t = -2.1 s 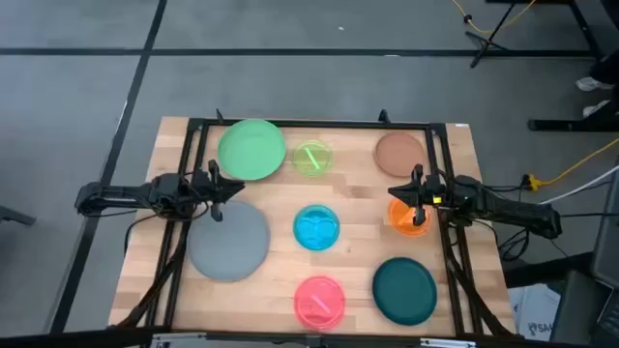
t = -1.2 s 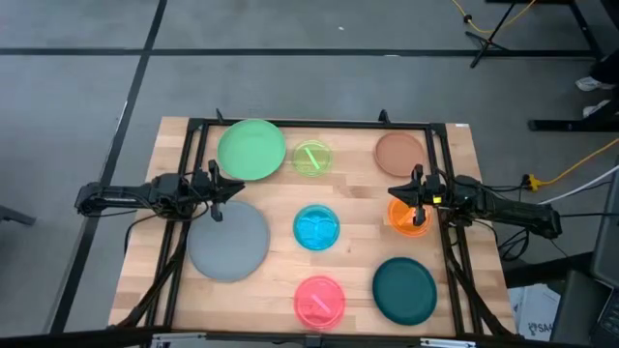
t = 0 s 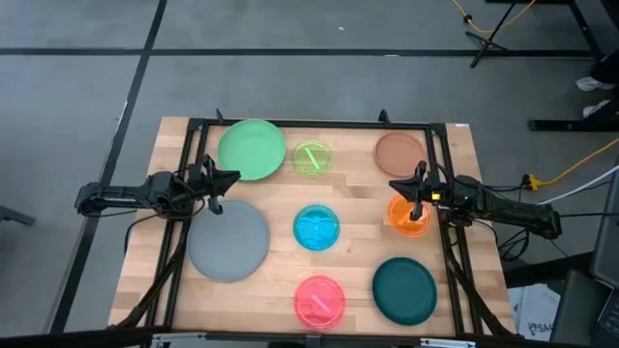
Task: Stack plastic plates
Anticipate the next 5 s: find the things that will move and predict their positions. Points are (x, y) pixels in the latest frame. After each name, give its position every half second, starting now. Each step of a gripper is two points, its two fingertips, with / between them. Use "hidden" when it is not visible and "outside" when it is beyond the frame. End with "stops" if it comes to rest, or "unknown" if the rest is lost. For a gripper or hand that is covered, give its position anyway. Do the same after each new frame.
robot's left gripper: (240, 173)/(241, 175) (247, 178)/(247, 180) (257, 184)/(257, 186) (272, 189)/(272, 191) (286, 198)/(286, 200) (293, 197)/(294, 203) (293, 198)/(294, 207) (278, 199)/(279, 208) (266, 187)/(268, 196) (262, 177)/(265, 185) (253, 175)/(255, 184)
robot's right gripper: (390, 184)/(390, 183) (390, 184)/(390, 183) (391, 179)/(391, 179) (389, 182)/(389, 182) (385, 183)/(385, 182) (381, 182)/(381, 181) stops

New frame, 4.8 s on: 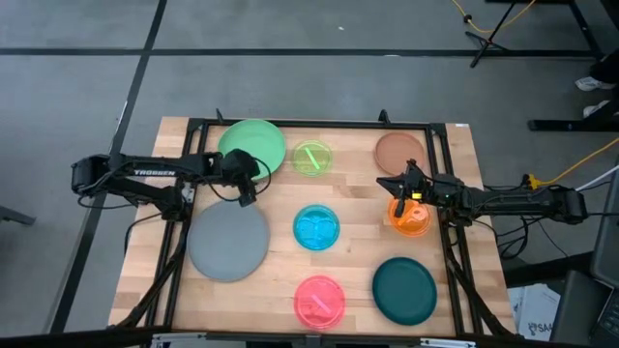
light green plate: (251, 150) (251, 150) (251, 149) (251, 149) (250, 147) (252, 153) (255, 169) (248, 197) (233, 221) (225, 240) (224, 252)
large gray plate: (227, 241) (227, 241) (227, 241) (227, 241) (227, 241) (227, 241) (227, 241) (226, 242) (225, 251) (227, 261) (228, 264)
robot's left gripper: (255, 176)/(257, 184) (252, 175)/(254, 183) (251, 173)/(253, 181) (252, 175)/(253, 180) (253, 177)/(253, 179) (255, 183)/(255, 184) (260, 199)/(260, 200) (248, 227)/(248, 228) (231, 256)/(231, 257) (226, 269)/(226, 270) (224, 284)/(224, 285)

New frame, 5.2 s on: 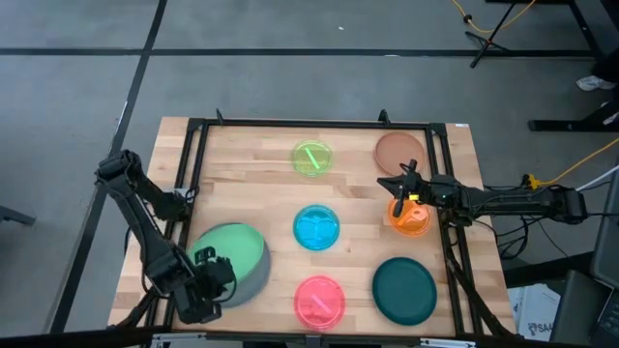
light green plate: (224, 255) (229, 256) (225, 258) (225, 259) (233, 251) (241, 242) (248, 228) (252, 209) (256, 194) stops
large gray plate: (228, 265) (228, 264) (228, 264) (228, 264) (234, 256) (240, 249) (246, 234) (251, 214) (256, 198) stops
robot's left gripper: (226, 288)/(227, 289) (233, 296)/(233, 297) (232, 296)/(235, 304) (236, 277)/(239, 285) (234, 267)/(237, 274) (246, 252)/(248, 259) (258, 228)/(260, 235) (263, 206)/(265, 213) (267, 199)/(269, 206) (292, 209)/(293, 217) (293, 219)/(293, 227)

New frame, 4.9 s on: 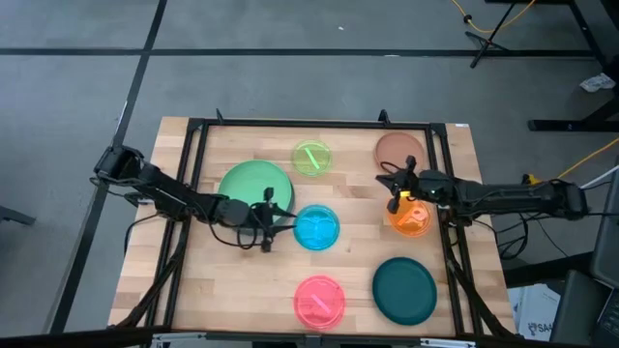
brown plate: (399, 155) (399, 155) (399, 155) (399, 155) (399, 155) (398, 155) (385, 156) (343, 162) (316, 173) (286, 185) (263, 196)
robot's left gripper: (297, 218)/(296, 226) (278, 212)/(277, 220) (277, 210)/(277, 219) (277, 210)/(277, 218) (276, 209)/(277, 218) (276, 209)/(277, 218) (277, 209)/(277, 217) (277, 207)/(277, 215) (275, 197)/(276, 205) (266, 184)/(269, 192) (259, 172)/(263, 179)
robot's right gripper: (376, 178)/(376, 177) (374, 169)/(375, 169) (374, 169)/(380, 162) (379, 177)/(386, 167) (382, 174)/(390, 165) (385, 171)/(386, 169) (375, 176)/(376, 175) (343, 187)/(343, 187) (323, 200)/(323, 200) (298, 211)/(298, 211) (275, 219)/(275, 219)

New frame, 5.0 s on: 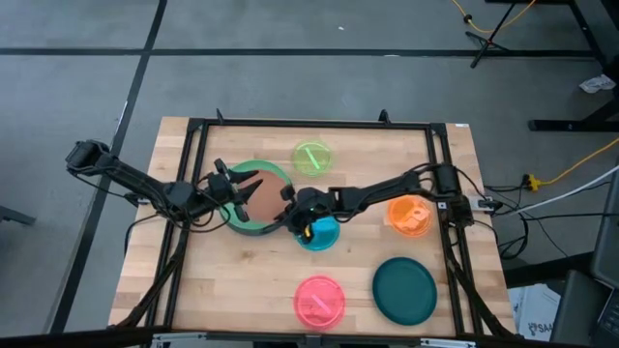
dark teal plate: (404, 291) (404, 291) (404, 291) (404, 291) (404, 291) (404, 291) (404, 291) (402, 291) (399, 291) (375, 283) (347, 252)
robot's left gripper: (259, 172)/(263, 179) (261, 175)/(264, 183) (262, 177)/(264, 185) (262, 180)/(264, 188) (262, 181)/(265, 189) stops
robot's right gripper: (275, 219)/(275, 219) (264, 215)/(264, 215) (263, 219)/(262, 214) (275, 219)/(273, 210) (323, 220)/(321, 212) (367, 238)/(366, 230) (397, 259)/(396, 250) (396, 265)/(395, 257) (394, 262)/(394, 262) (378, 252)/(378, 252) (358, 225)/(358, 225)

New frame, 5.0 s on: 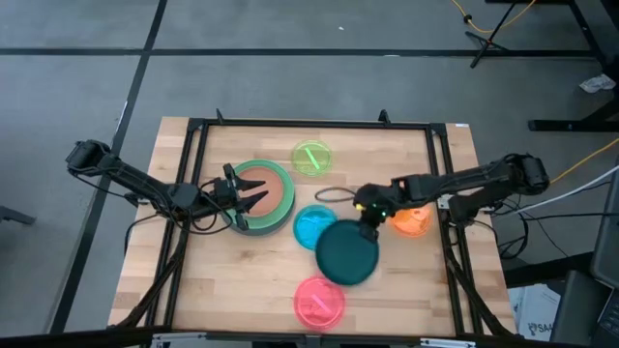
dark teal plate: (347, 252) (322, 226) (300, 199) (282, 189) (261, 186) (259, 190) stops
robot's left gripper: (266, 183)/(268, 191) (266, 183)/(268, 191) (266, 184)/(268, 192) (266, 184)/(268, 192) (267, 186)/(268, 195) (267, 186)/(268, 195) (267, 186)/(268, 195) (268, 189)/(269, 197) (271, 190)/(272, 199) (273, 194)/(275, 203) (274, 195)/(275, 203)
robot's right gripper: (358, 225)/(358, 225) (336, 201)/(336, 201) (317, 178)/(317, 178) (300, 169)/(300, 169) (280, 165)/(280, 164) (276, 171)/(276, 170) (273, 171)/(276, 167) (292, 188)/(293, 182) (330, 211)/(331, 204) (385, 208)/(387, 201) (398, 217)/(401, 211)

